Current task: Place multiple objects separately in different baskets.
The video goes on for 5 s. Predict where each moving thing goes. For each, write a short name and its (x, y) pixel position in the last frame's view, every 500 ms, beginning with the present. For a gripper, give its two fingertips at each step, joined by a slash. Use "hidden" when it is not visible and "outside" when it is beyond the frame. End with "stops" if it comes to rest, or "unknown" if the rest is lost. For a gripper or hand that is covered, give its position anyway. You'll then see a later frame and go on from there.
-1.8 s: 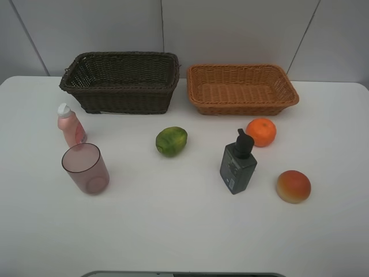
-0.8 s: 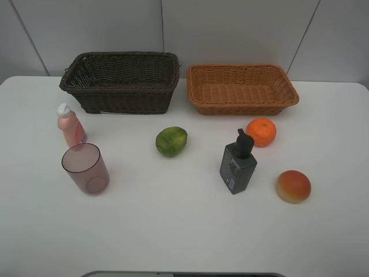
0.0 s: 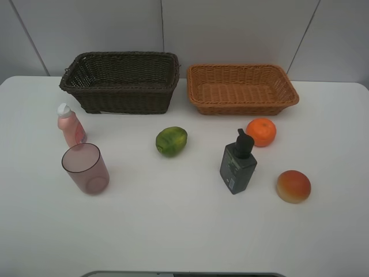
round red-yellow peach: (293, 186) (293, 186) (293, 186) (293, 186) (293, 186) (293, 186) (294, 186) (294, 187) (301, 161) (311, 121) (305, 85)
black robot gripper: outside (335, 99)/(368, 103) (304, 146)/(354, 147) (290, 171)/(337, 170) (283, 177)/(328, 176) (277, 184)/(320, 182) (274, 189)/(314, 187) (277, 189)/(312, 186) (283, 165)/(319, 160) (292, 126)/(329, 120) (287, 90)/(323, 82)

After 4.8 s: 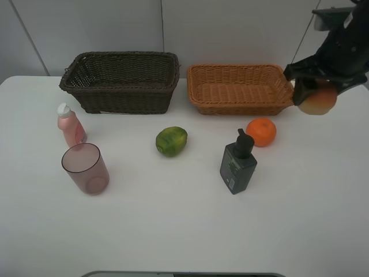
round red-yellow peach: (317, 98) (288, 67) (267, 80) (253, 88) (253, 84) (253, 80) stops
black robot gripper: (297, 103)/(336, 96) (272, 72)/(305, 64) (253, 77)/(284, 71) (240, 84)/(271, 80) (242, 94)/(277, 92) (244, 105)/(283, 105) (246, 114)/(284, 114) (246, 123)/(282, 123) (247, 131)/(281, 131) (248, 135)/(279, 132) (250, 135)/(278, 132)

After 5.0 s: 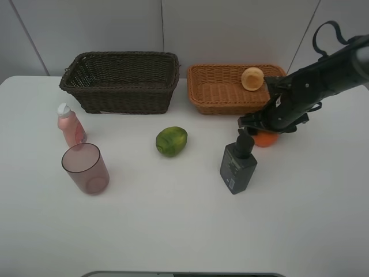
orange: (264, 133) (268, 131) (284, 116) (281, 83) (259, 76) (243, 79) (234, 88) stops
black robot gripper: (250, 135)/(278, 132) (253, 133)/(283, 130) (264, 121)/(301, 115) (260, 89)/(299, 81) (242, 81)/(275, 74) (227, 84)/(257, 78) (221, 86)/(254, 81) (222, 78)/(258, 71) (223, 87)/(264, 76) (221, 122)/(266, 109) (220, 152)/(265, 137)

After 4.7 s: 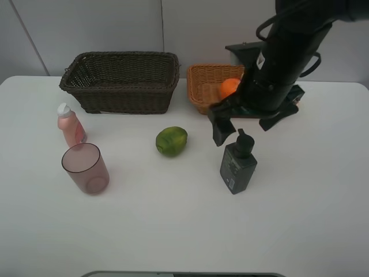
dark square pump bottle: (238, 163) (238, 163) (238, 163) (239, 163) (240, 163) (240, 142) (212, 88) (172, 47) (153, 41) (148, 53) (143, 66)
black robot gripper: (219, 145)/(265, 130) (221, 157)/(265, 142) (219, 167)/(261, 152) (224, 166)/(257, 154) (229, 165)/(254, 156) (228, 143)/(254, 133) (201, 87)/(226, 77) (160, 45)/(184, 38) (142, 40)/(165, 33) (137, 54)/(159, 48) (133, 68)/(153, 62)

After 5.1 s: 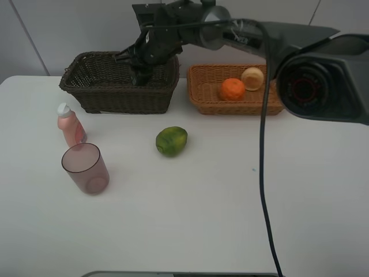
dark square pump bottle: (144, 68) (154, 81) stops
black robot gripper: (133, 70)/(154, 65) (126, 68)/(170, 62) (140, 72)/(177, 64) (139, 97)/(178, 79) (155, 137)/(192, 118) (156, 146)/(192, 128) (153, 148)/(188, 131) (152, 151)/(186, 134) (155, 155)/(187, 137) (158, 159)/(187, 140) (158, 158)/(188, 139)

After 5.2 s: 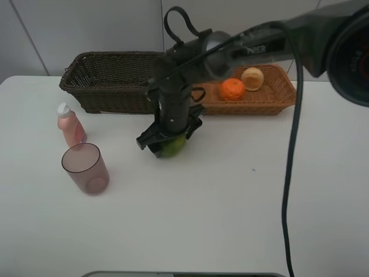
green mango: (171, 143) (195, 101) (247, 75) (266, 72) (264, 83) (262, 89) (265, 91) stops
black robot gripper: (158, 157)/(188, 138) (178, 114)/(212, 102) (229, 85)/(264, 79) (249, 80)/(281, 78) (245, 85)/(277, 83) (238, 80)/(273, 78) (242, 74)/(282, 71) (291, 78)/(326, 78) (359, 72)/(368, 78) outside outside

